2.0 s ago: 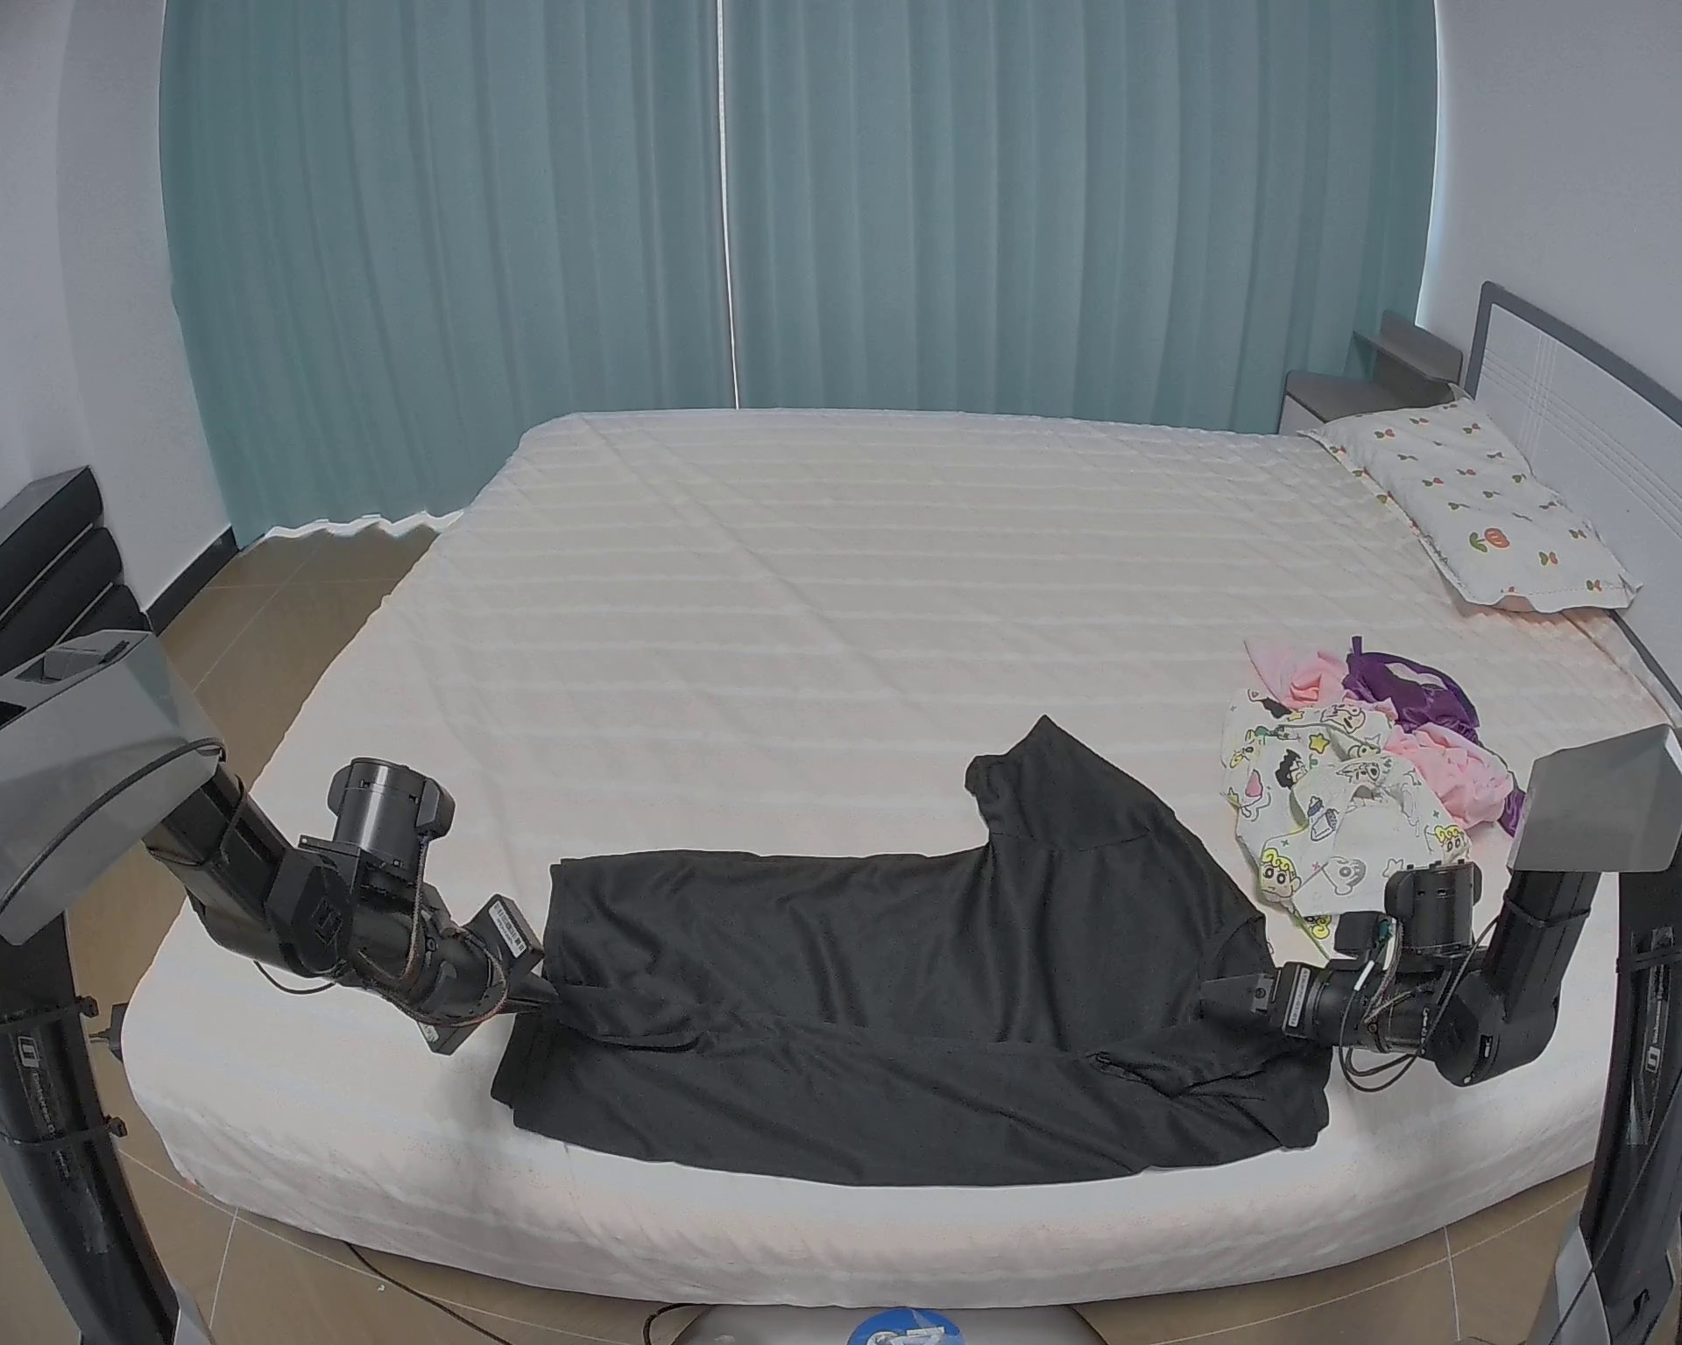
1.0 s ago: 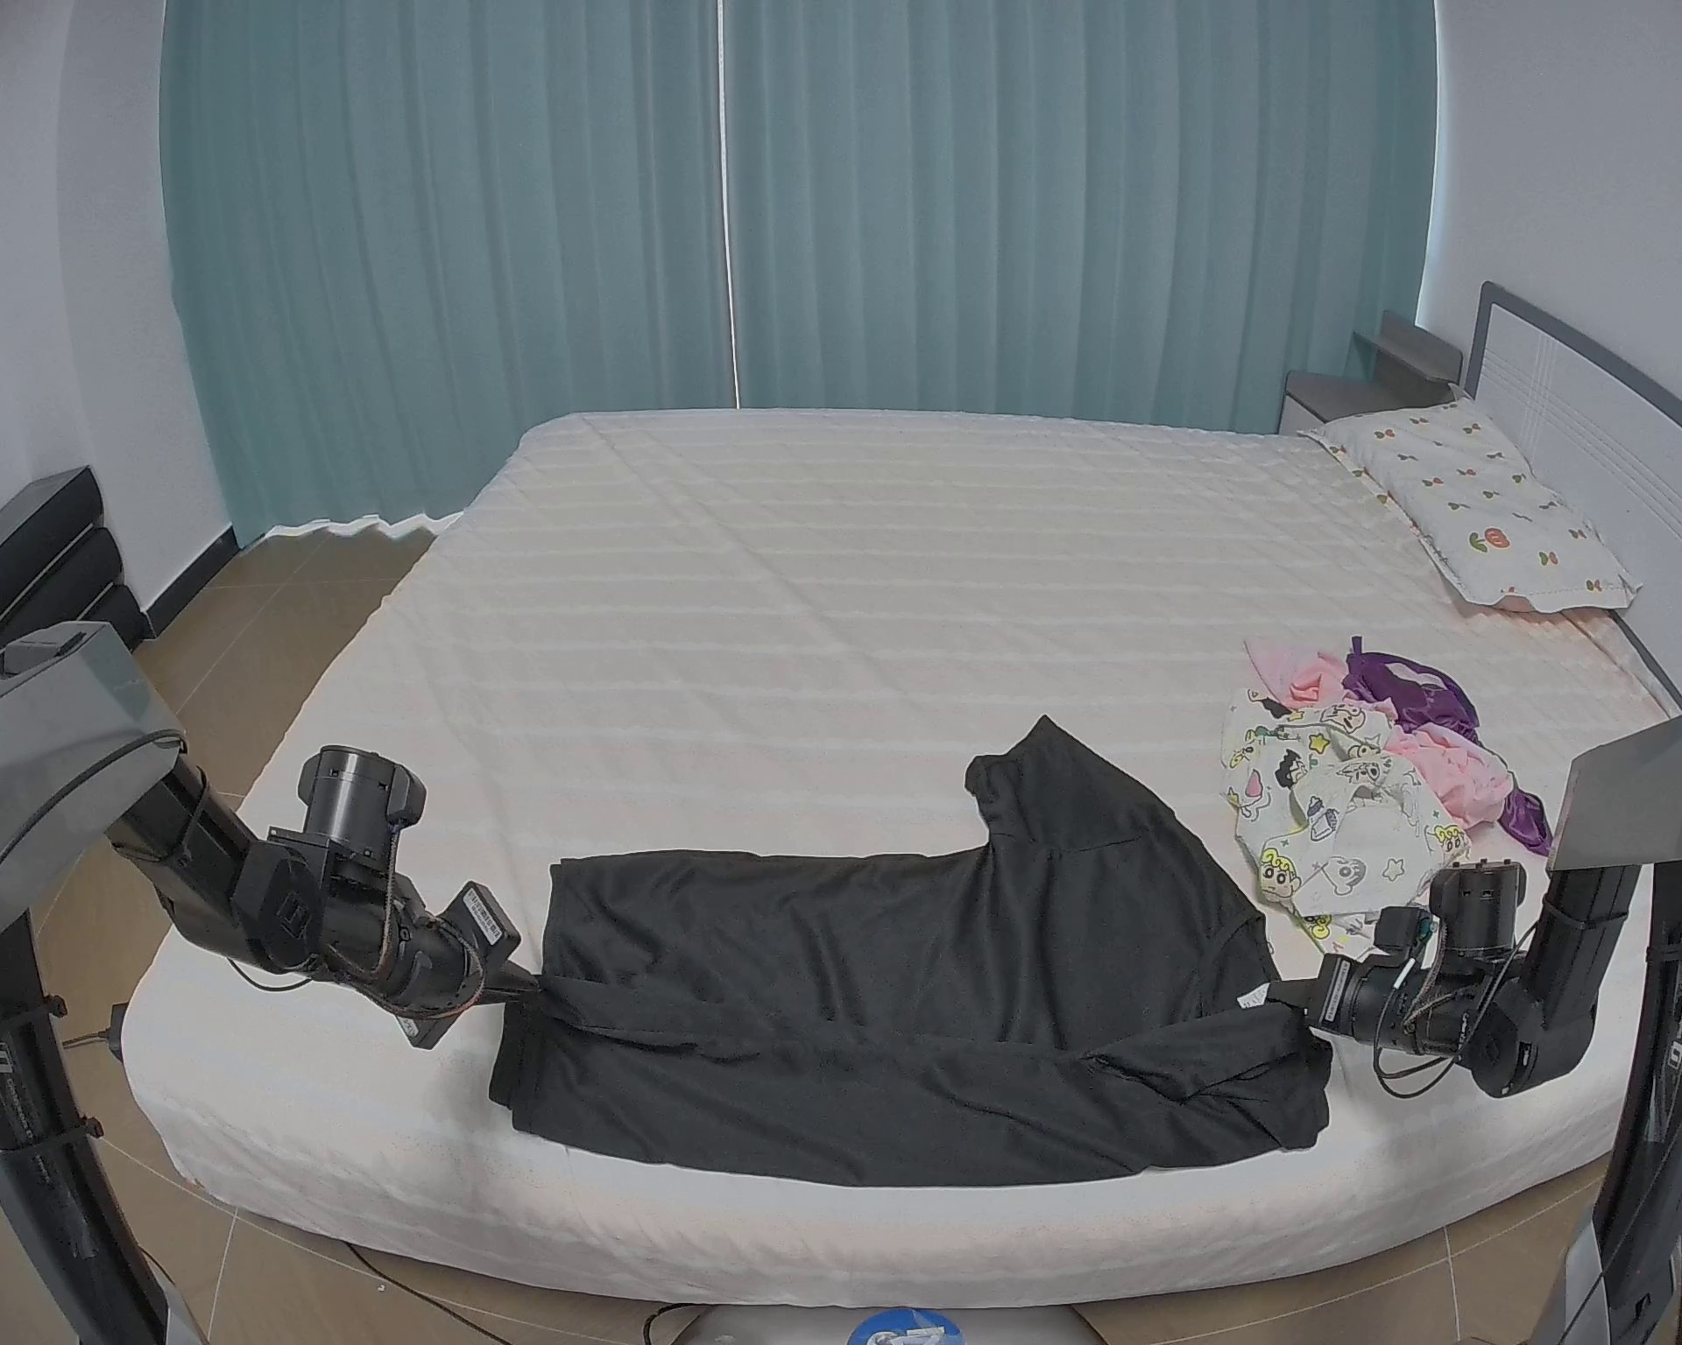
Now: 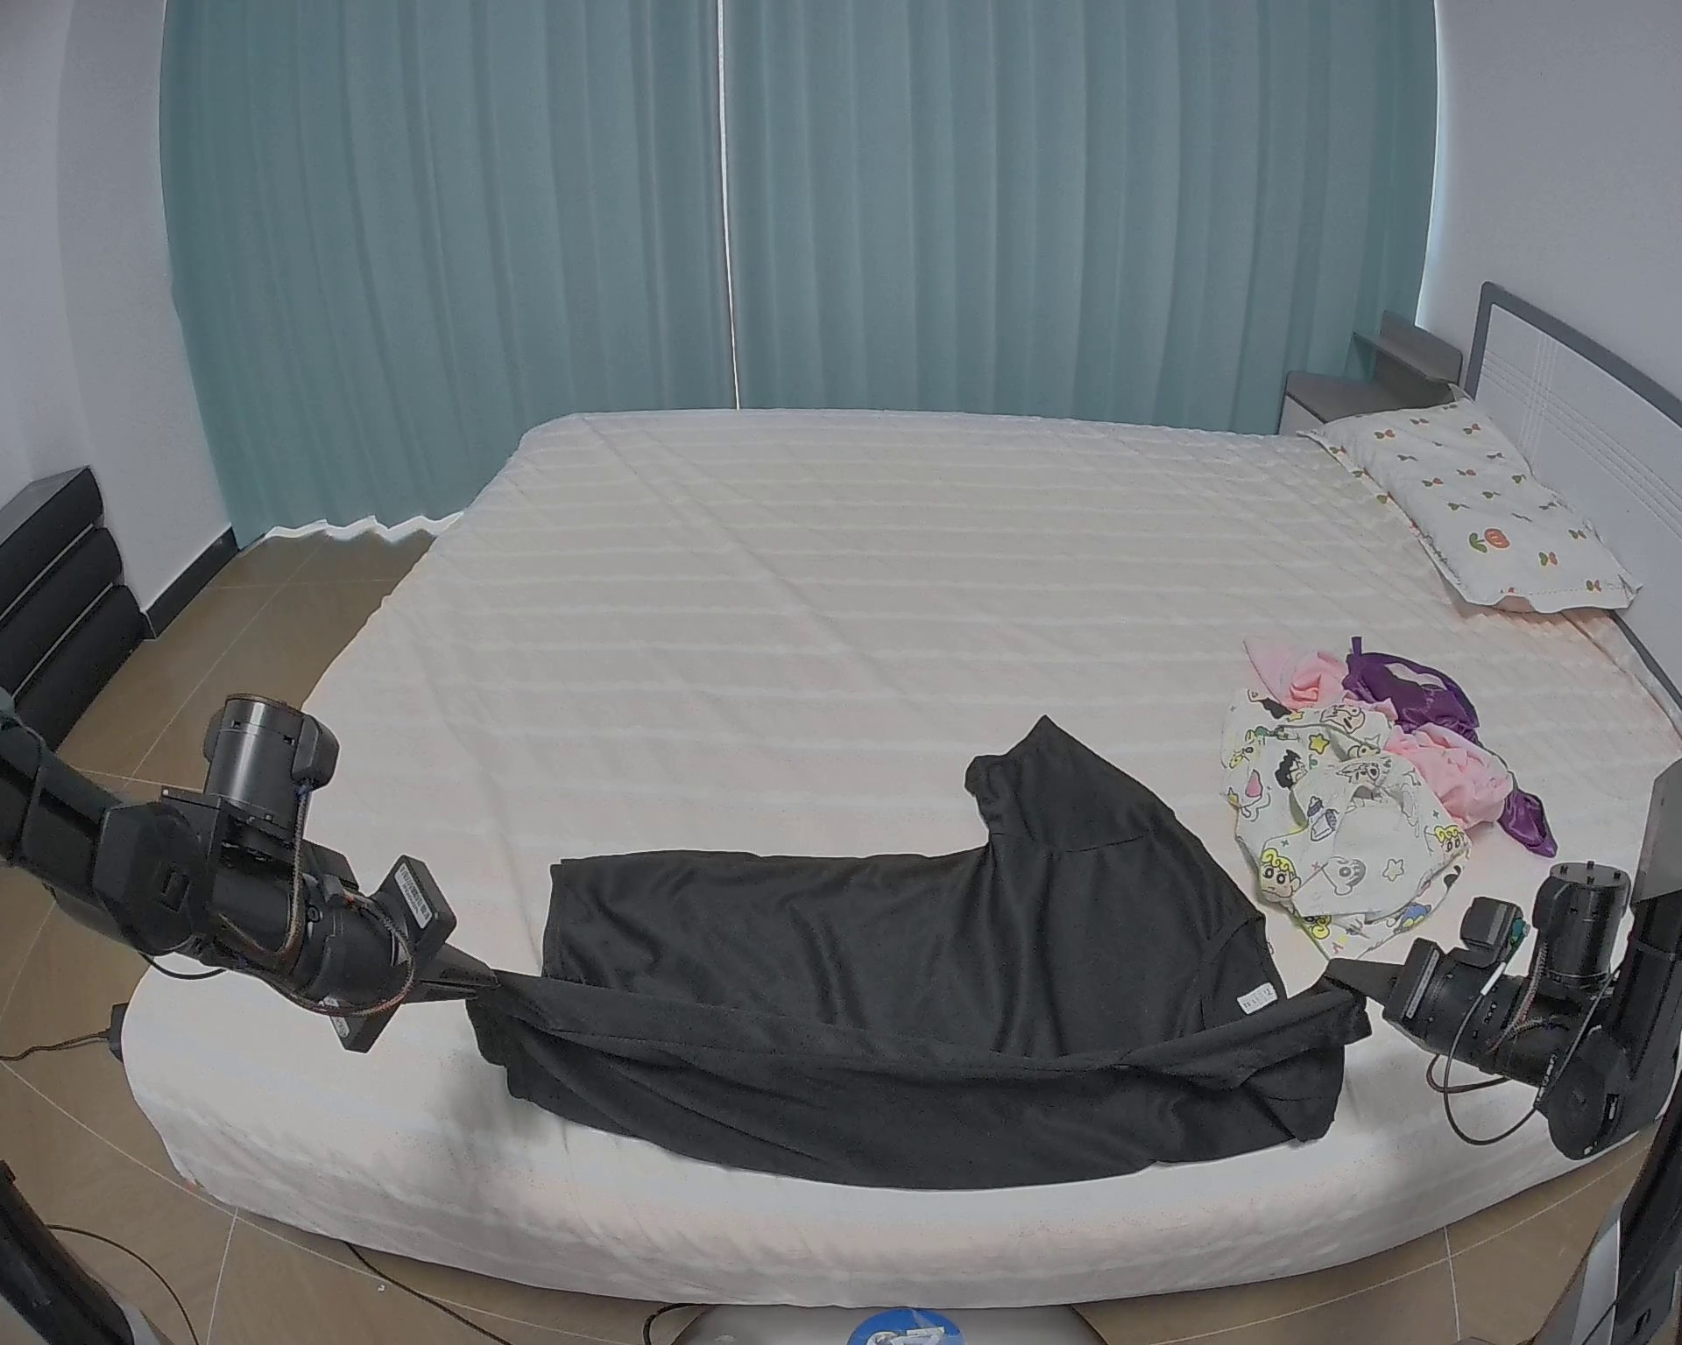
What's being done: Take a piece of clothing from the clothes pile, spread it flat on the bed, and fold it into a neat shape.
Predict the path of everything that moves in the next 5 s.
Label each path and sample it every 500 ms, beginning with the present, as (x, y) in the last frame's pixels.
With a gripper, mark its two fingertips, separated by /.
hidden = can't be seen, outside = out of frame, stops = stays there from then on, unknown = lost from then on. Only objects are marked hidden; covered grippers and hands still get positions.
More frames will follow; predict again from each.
robot's left gripper: (484, 985)/(489, 979) (469, 1068)/(474, 1063) (471, 1128)/(476, 1123) (480, 1077)/(486, 1073) (496, 1047)/(501, 1043) (517, 1047)/(522, 1044) (490, 1064)/(561, 1022) (499, 1105)/(591, 1029) (504, 1121)/(589, 1037) stops
robot's right gripper: (1341, 960)/(1344, 962) (1387, 931)/(1389, 934) (1391, 940)/(1393, 942) (1359, 942)/(1361, 944) (1312, 942)/(1315, 944) (1290, 957)/(1293, 959) (1264, 973)/(1282, 985) (1270, 950)/(1317, 1021) (1210, 948)/(1265, 1022) (1187, 945)/(1244, 1016) (1218, 985)/(1221, 989)

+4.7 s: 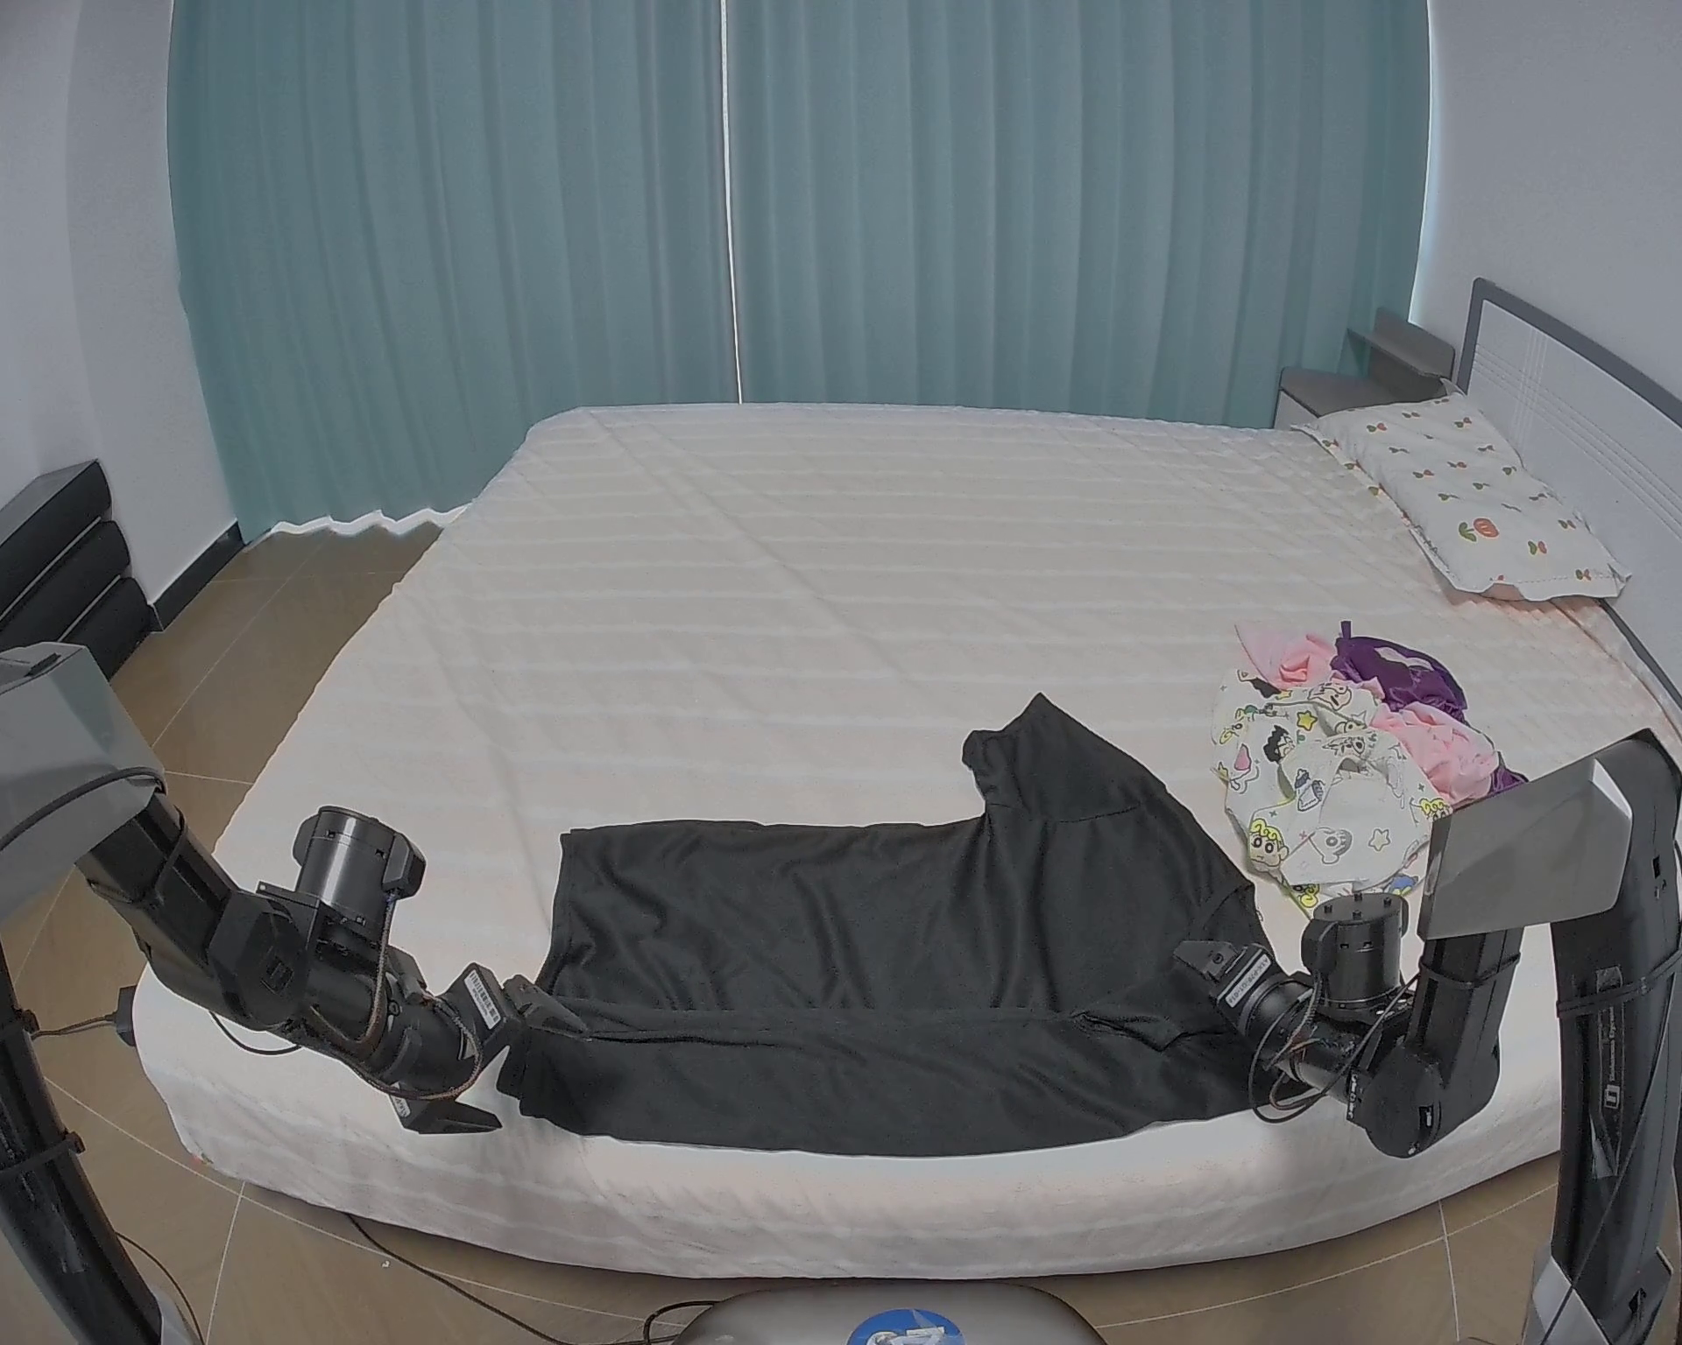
black T-shirt: (938, 961) (938, 961) (940, 961) (941, 961) (941, 961) (941, 961) (941, 961) (941, 961) (941, 961) (941, 984) (941, 998)
robot's right gripper: (1186, 948)/(1239, 1011) (1227, 984)/(1231, 988) (1250, 957)/(1254, 961) (1256, 919)/(1260, 923) (1278, 948)/(1282, 952) (1256, 978)/(1328, 1032) (1230, 976)/(1312, 1043) (1212, 959)/(1285, 1024) (1208, 1000)/(1281, 1062) (1217, 1009)/(1284, 1066) (1224, 1028)/(1297, 1054)

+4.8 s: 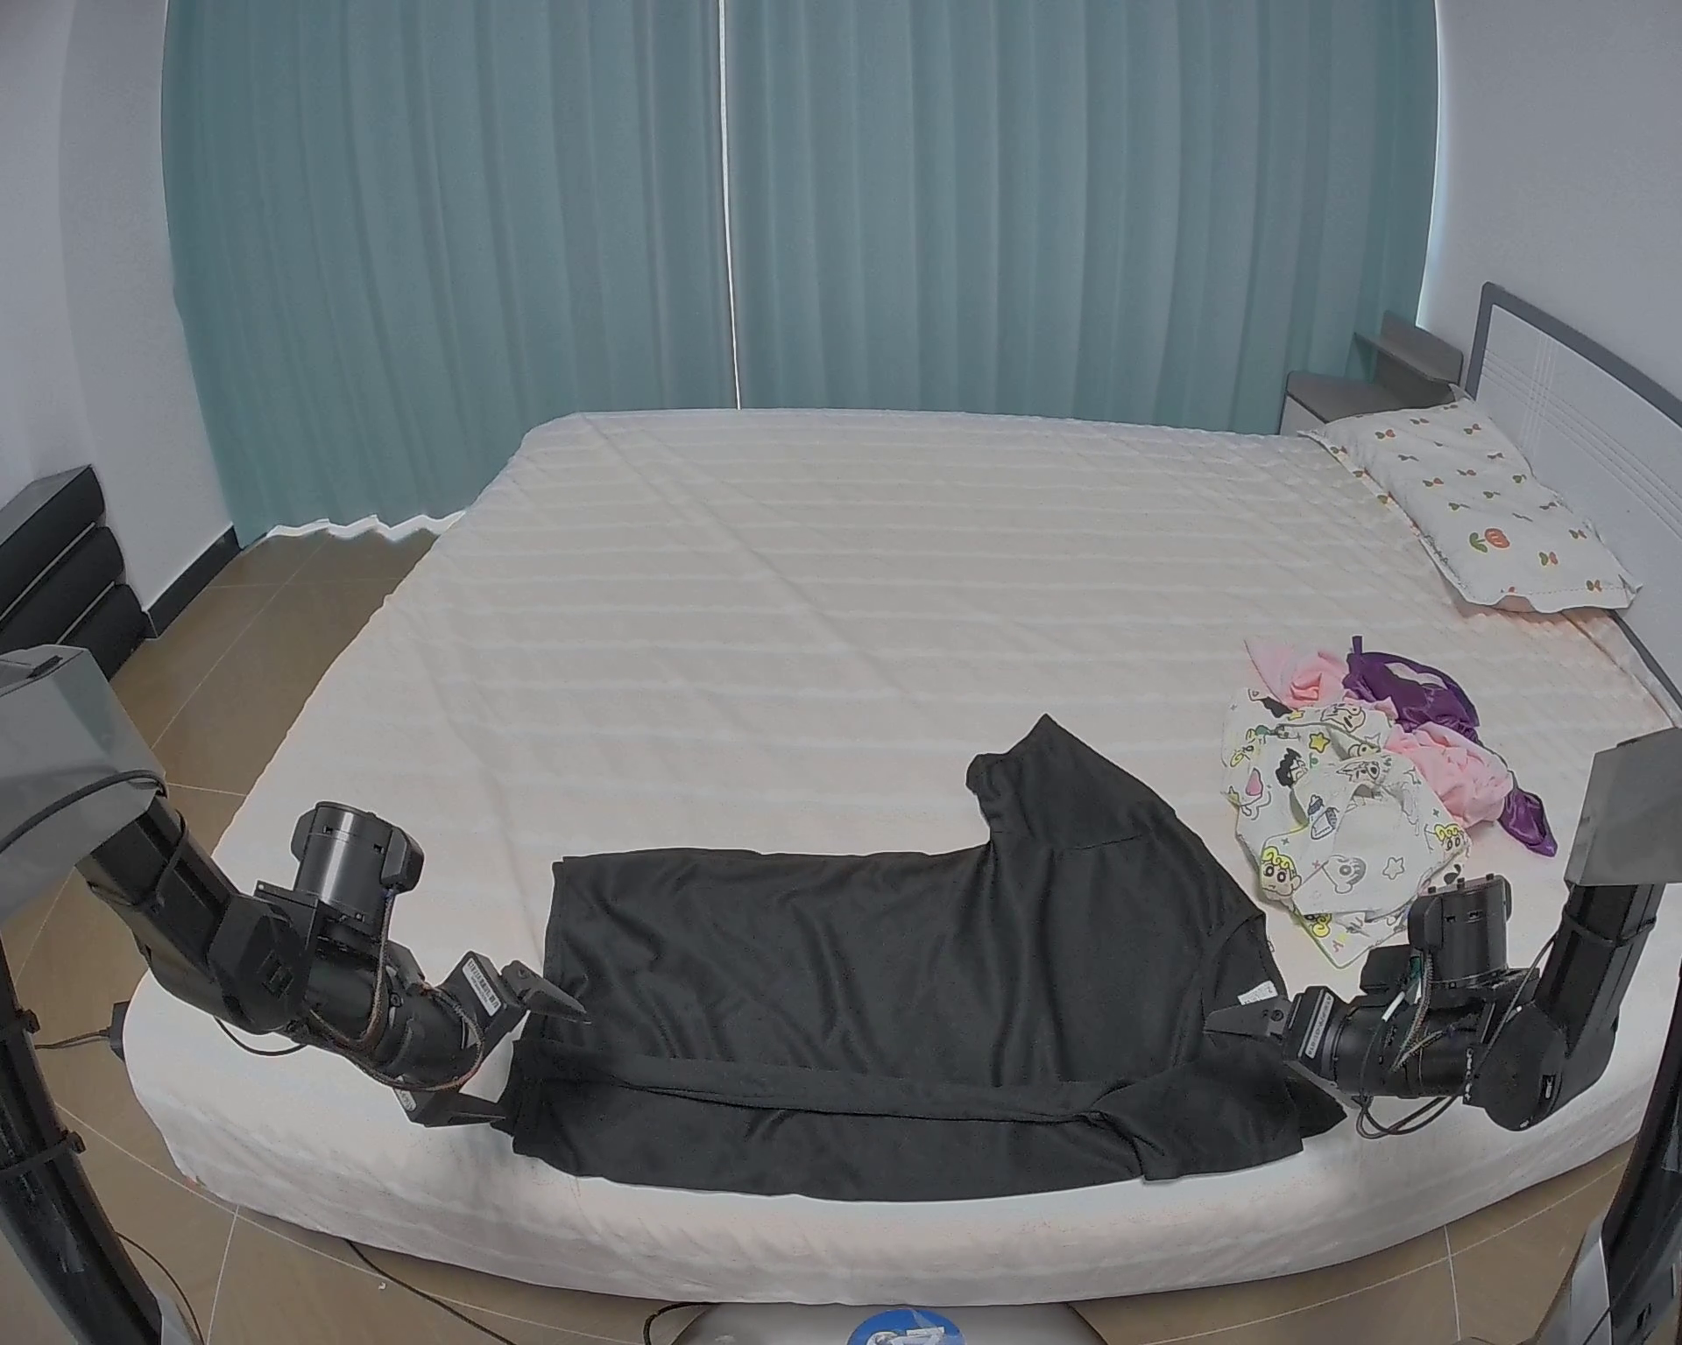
robot's left gripper: (505, 1108)/(584, 1017) (505, 1109)/(584, 1017) (505, 1109)/(585, 1018) (505, 1108)/(584, 1017) (505, 1108)/(584, 1017) (494, 1090)/(575, 1001) (515, 1060)/(610, 986) (566, 988)/(656, 910) (554, 992)/(652, 936) (496, 985)/(587, 928) (488, 989)/(573, 911)
robot's right gripper: (1215, 1017)/(1285, 1060) (1227, 1016)/(1297, 1041) (1213, 1019)/(1279, 1039) (1263, 1021)/(1267, 1022) (1276, 987)/(1302, 998) (1255, 976)/(1319, 1013) (1249, 970)/(1306, 1019) (1250, 989)/(1307, 1038) (1257, 987)/(1313, 1037) stops

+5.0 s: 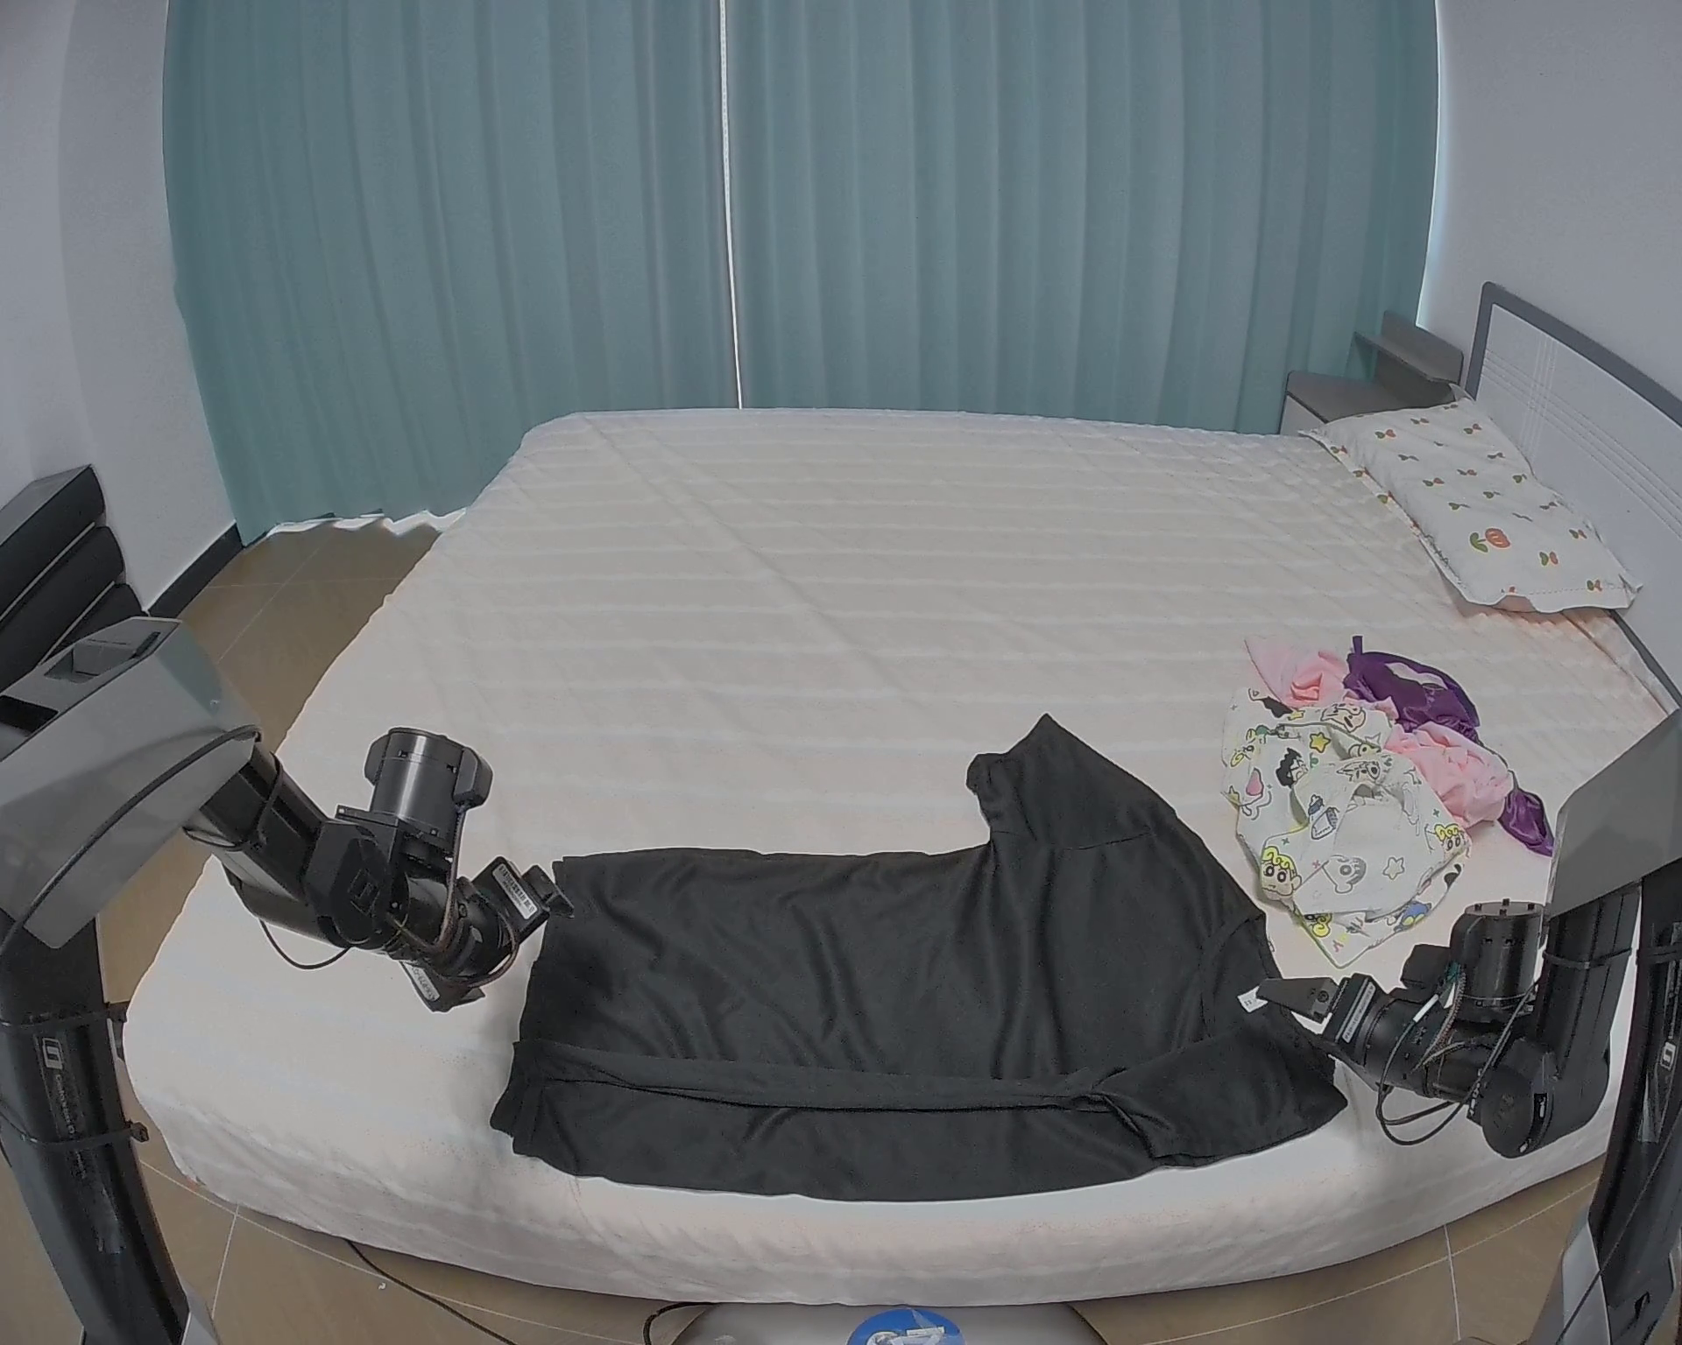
black T-shirt: (941, 998) (943, 1030) (943, 1032) (943, 1032) (943, 1032) (943, 1032) (943, 1032) (943, 1032) (942, 1030) stops
robot's left gripper: (488, 989)/(573, 911) (491, 980)/(574, 900) (518, 903)/(600, 830) (532, 891)/(612, 835) (550, 908)/(629, 855) (590, 894)/(596, 890) (587, 897)/(592, 894) (587, 897)/(592, 893) (578, 868)/(582, 863) (544, 857)/(549, 852) (543, 860)/(547, 856)
robot's right gripper: (1266, 984)/(1320, 1034) (1262, 991)/(1317, 1041) (1260, 991)/(1315, 1041) (1240, 985)/(1297, 1031) (1201, 901)/(1259, 946) (1142, 802)/(1222, 839) (1122, 796)/(1205, 823) (1159, 827)/(1178, 834) (1182, 812)/(1186, 815) (1194, 805)/(1198, 807) (1201, 796)/(1205, 798)

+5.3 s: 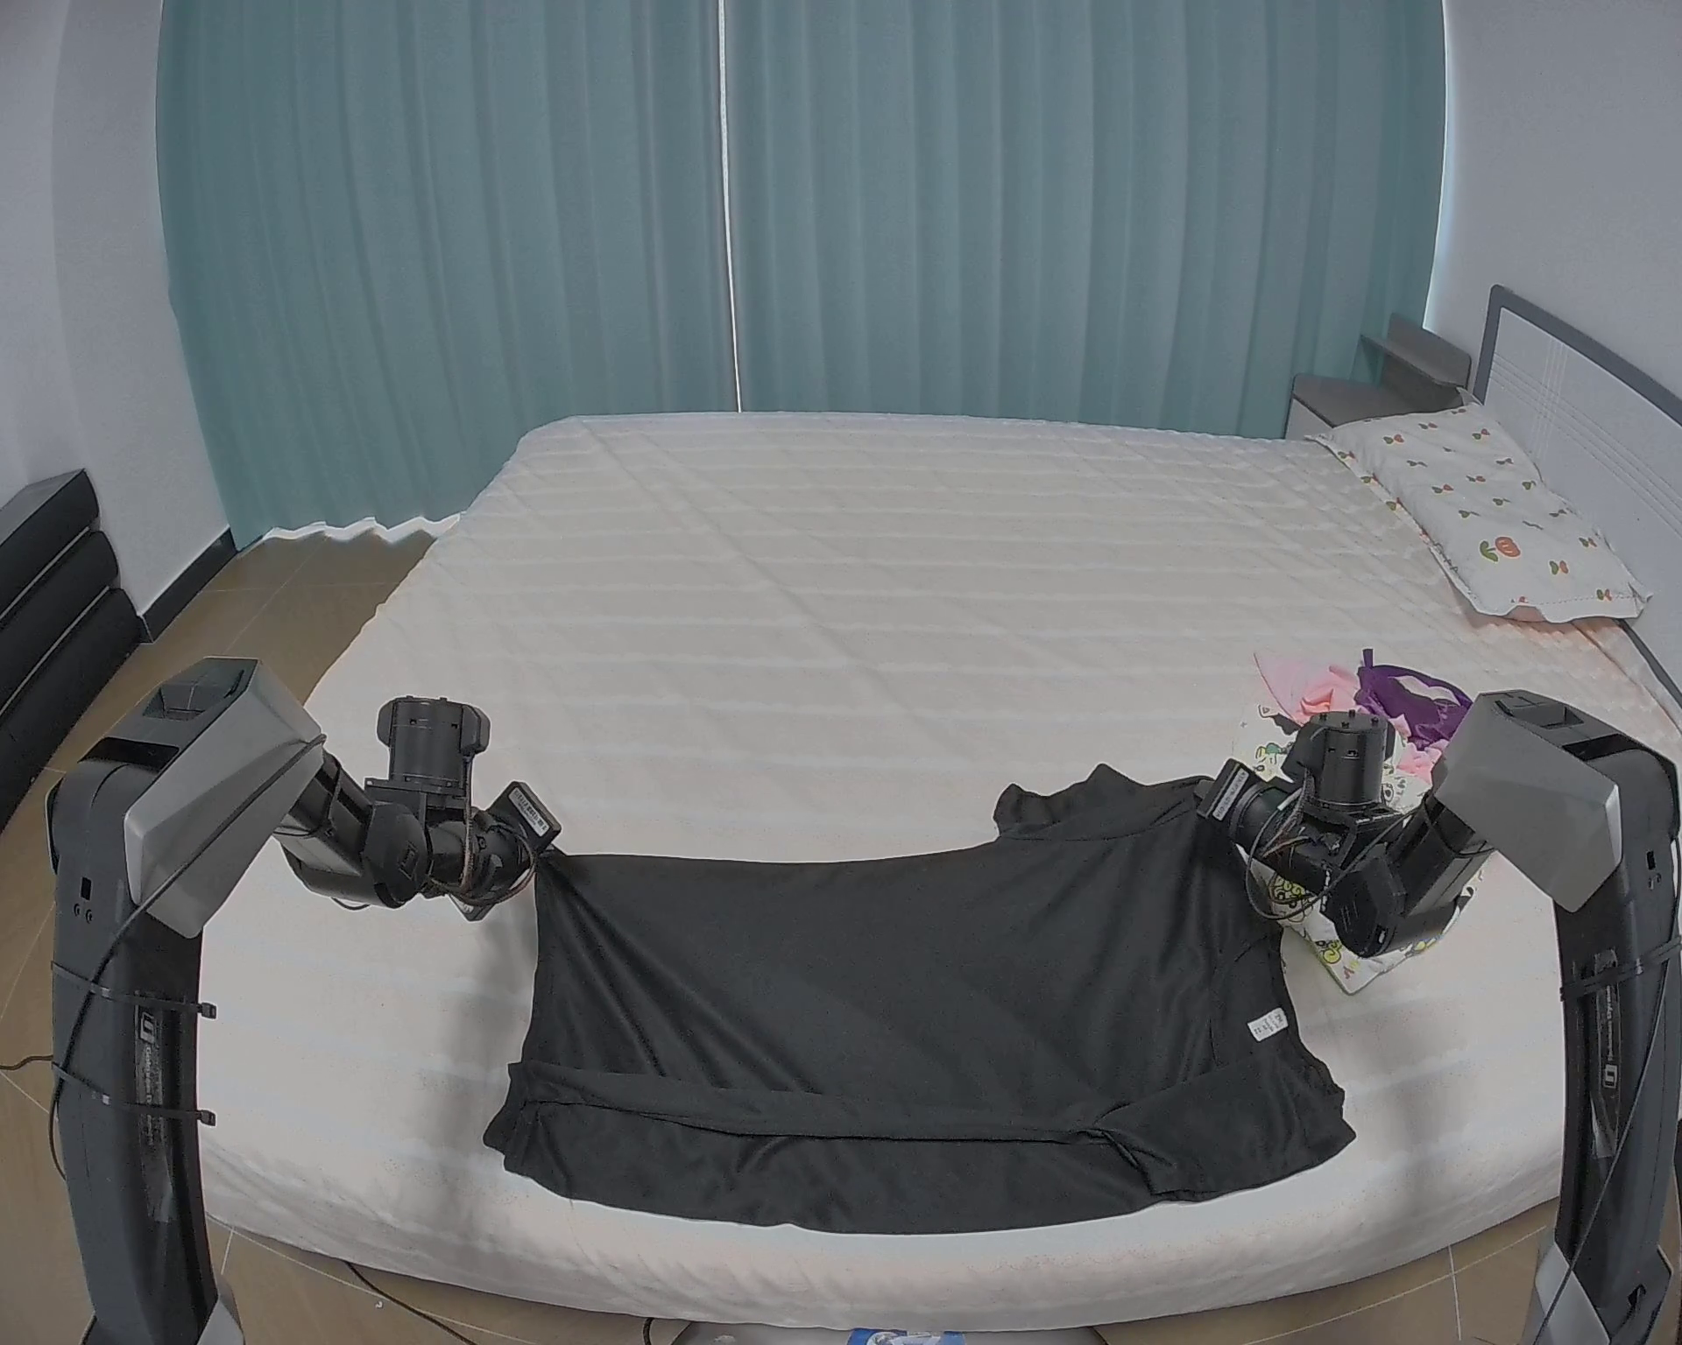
black T-shirt: (933, 1017) (927, 1012) (927, 1022) (929, 1046) (930, 1072) (930, 1088) stops
robot's left gripper: (542, 851)/(547, 846) (543, 827)/(547, 822) (530, 861)/(534, 856) (519, 918)/(524, 914) (511, 1006)/(517, 1002) (481, 1048)/(534, 1018) (457, 1036)/(527, 957) (465, 1036)/(535, 956) stops
robot's right gripper: (1210, 778)/(1214, 781) (1227, 782)/(1231, 785) (1238, 807)/(1242, 810) (1258, 904)/(1261, 907) (1259, 1038)/(1263, 1040) (1234, 1044)/(1296, 1069) (1222, 966)/(1294, 1005) (1169, 951)/(1244, 987) (1199, 986)/(1204, 987) (1247, 1006)/(1251, 1008) (1223, 995)/(1293, 1030)

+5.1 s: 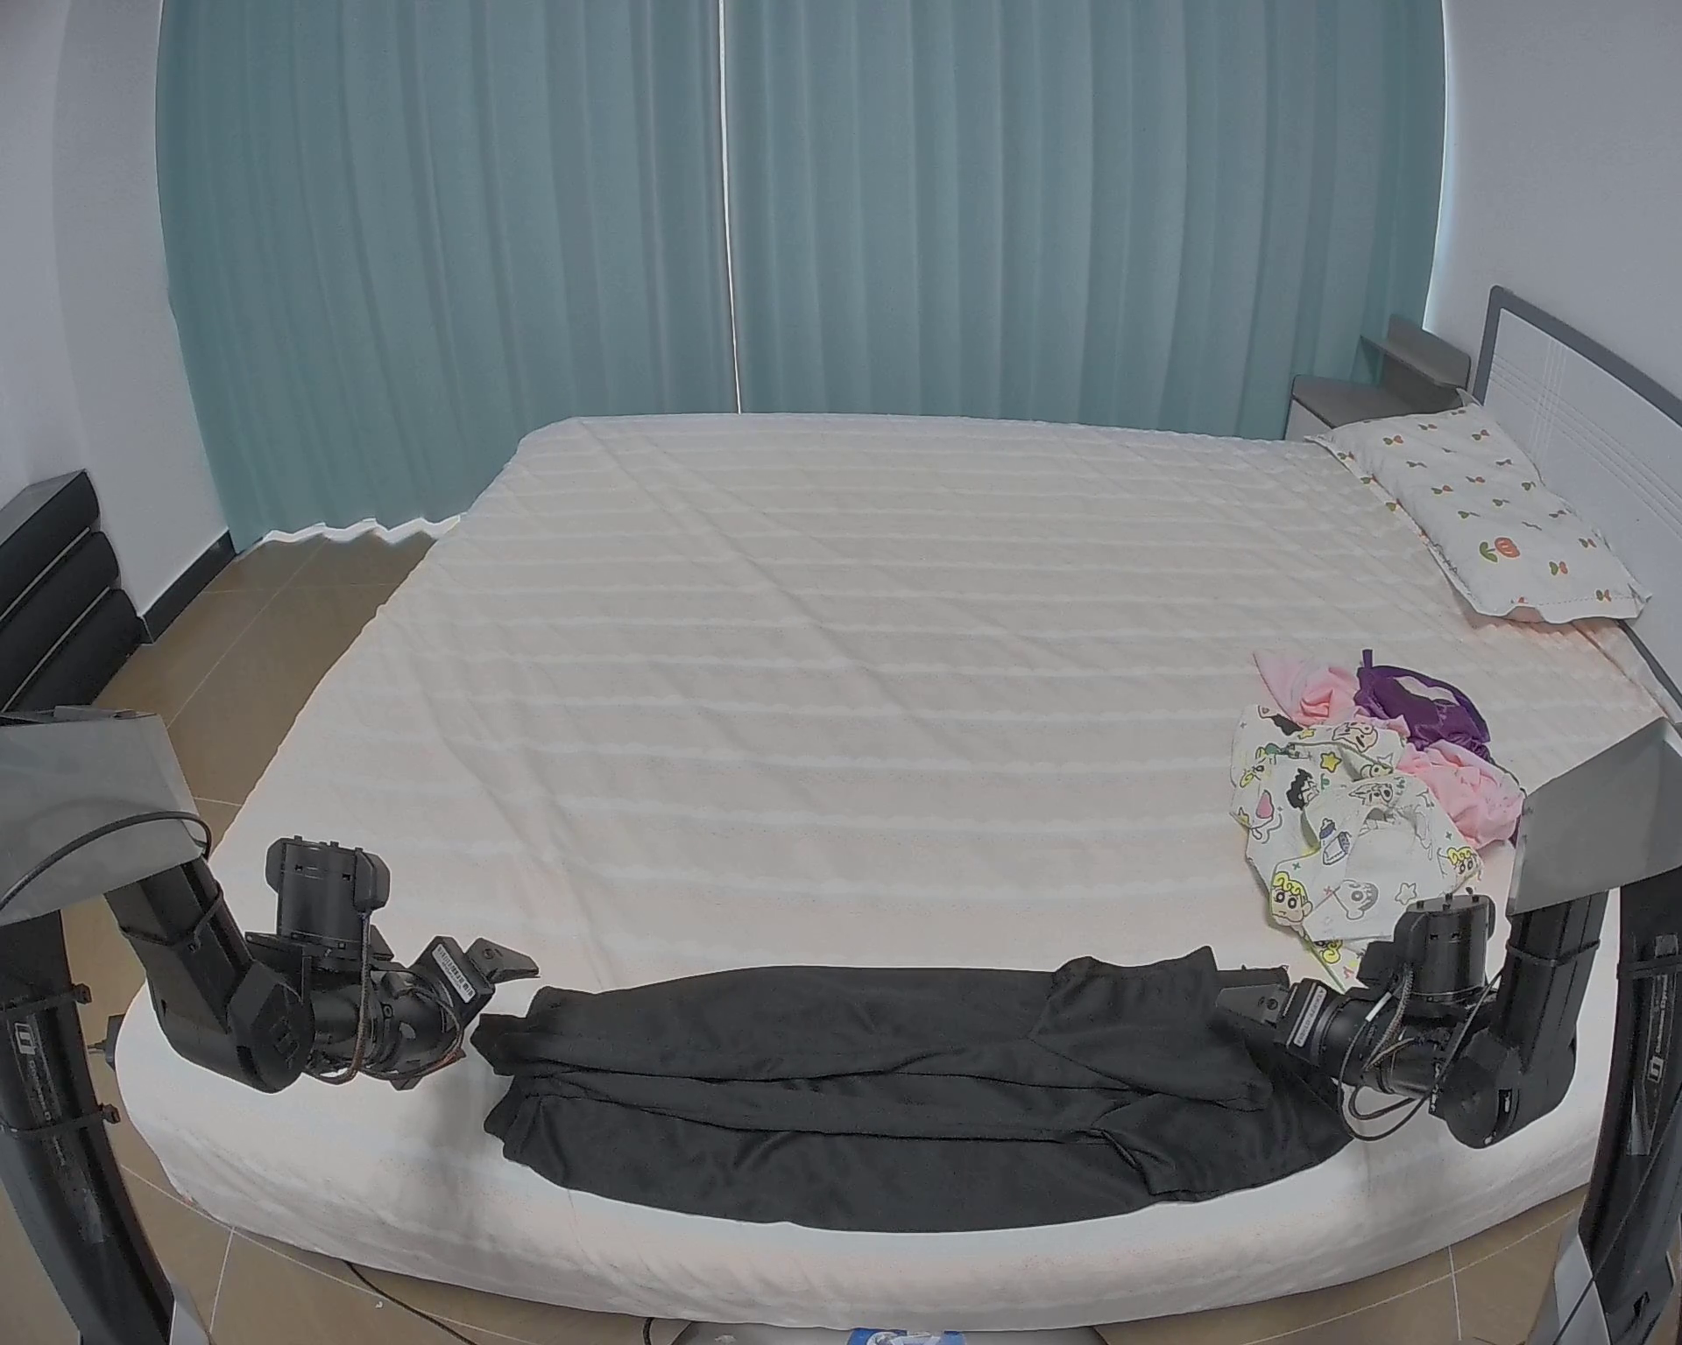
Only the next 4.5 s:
black T-shirt: (930, 1090) (930, 1090) (929, 1089) (925, 1084) (925, 1082) (925, 1082) (925, 1082) (917, 1074) (904, 1009) (913, 1048)
robot's left gripper: (465, 1048)/(537, 970) (490, 1043)/(547, 993) (506, 1006)/(511, 1002) (507, 951)/(511, 946) (508, 942)/(512, 937) (507, 938)/(511, 933) (505, 938)/(509, 933) (507, 899)/(511, 894) (509, 779)/(512, 773) (512, 872)/(516, 868)
robot's right gripper: (1229, 990)/(1297, 1034) (1258, 1009)/(1313, 1072) (1253, 1033)/(1310, 1096) (1249, 1034)/(1307, 1099) (1231, 1021)/(1290, 1089) (1214, 1028)/(1272, 1099) (1239, 1080)/(1243, 1084) (1237, 976)/(1241, 980) (1272, 824)/(1274, 828) (1273, 906)/(1276, 910)

